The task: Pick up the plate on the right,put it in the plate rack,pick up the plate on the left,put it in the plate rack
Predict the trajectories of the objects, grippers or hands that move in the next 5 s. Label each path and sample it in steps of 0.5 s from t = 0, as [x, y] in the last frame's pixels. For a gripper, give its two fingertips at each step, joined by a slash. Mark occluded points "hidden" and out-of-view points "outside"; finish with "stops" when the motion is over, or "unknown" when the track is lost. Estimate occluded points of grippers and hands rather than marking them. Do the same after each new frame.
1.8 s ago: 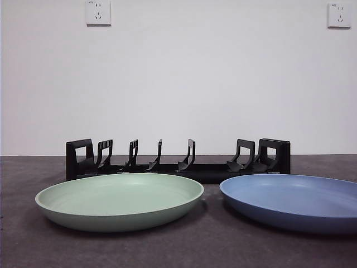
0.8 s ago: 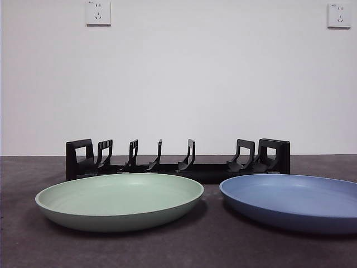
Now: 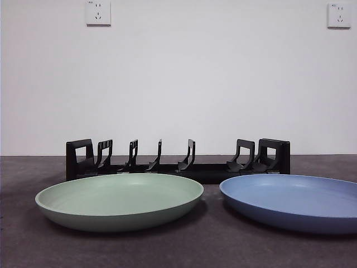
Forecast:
blue plate: [303, 204] [303, 204] [303, 204] [303, 204] [303, 204] [303, 204] [302, 204] [300, 178] [289, 102] [264, 40] [260, 32]
left gripper: outside outside outside outside outside outside outside outside outside [169, 43]/[191, 4] [182, 46]/[193, 19]
right gripper: outside outside outside outside [327, 137]/[356, 153] [327, 173]/[356, 189] [341, 192]/[356, 204] [351, 170]/[356, 176] [346, 92]/[354, 99] [326, 32]/[337, 38] [318, 24]/[330, 31]

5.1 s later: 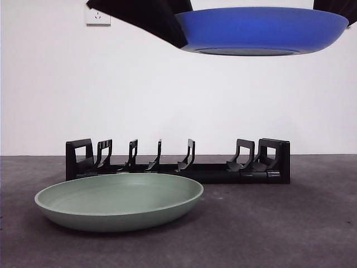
blue plate: [260, 31] [251, 31] [240, 34] [230, 30] [181, 14] [133, 42] [123, 89] [120, 121] [123, 128] stops
left gripper: [184, 45]/[192, 21] [191, 44]/[195, 23] [198, 42]/[200, 26] [218, 22]/[217, 11] outside [124, 17]/[124, 13] [128, 59]/[129, 56] [128, 96]/[130, 93] [124, 107]/[133, 101] [107, 52]/[119, 39] outside
right gripper: [318, 23]/[329, 31] [310, 3]/[334, 28] outside outside outside [319, 53]/[356, 78] [318, 62]/[356, 87] [315, 66]/[356, 92] [313, 65]/[356, 92] [301, 57]/[345, 86] [217, 101]/[259, 130]

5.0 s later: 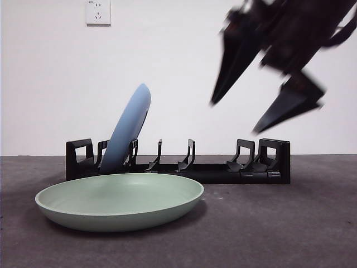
green plate: [119, 202] [119, 202] [119, 202] [107, 202] [125, 169] [189, 99] [216, 46] [221, 33] [222, 30] [202, 45] [203, 16]
left gripper: outside outside outside outside outside [90, 2]/[118, 2] [120, 48]/[143, 19] [145, 66]/[155, 33] [157, 56]/[160, 31] [159, 59]/[159, 34] outside
right gripper: [213, 104]/[255, 132] [173, 162]/[219, 187] [168, 182]/[212, 201] [180, 193]/[195, 197] [201, 158]/[211, 159] [252, 89]/[262, 91] [275, 37]/[284, 40] [279, 22]/[288, 25] [279, 4]/[301, 23] [260, 0]/[286, 36] outside

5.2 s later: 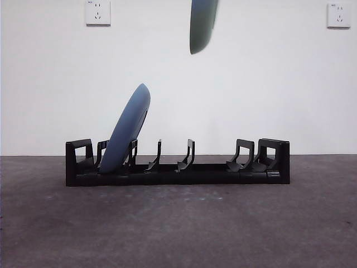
green plate: [205, 3] [184, 58] [179, 109] [177, 125] [187, 132] stops
left gripper: outside [195, 47]/[196, 42] [190, 102]/[191, 97] [189, 122]/[189, 117] [199, 119]/[201, 111] [193, 92]/[209, 89] outside outside outside outside outside

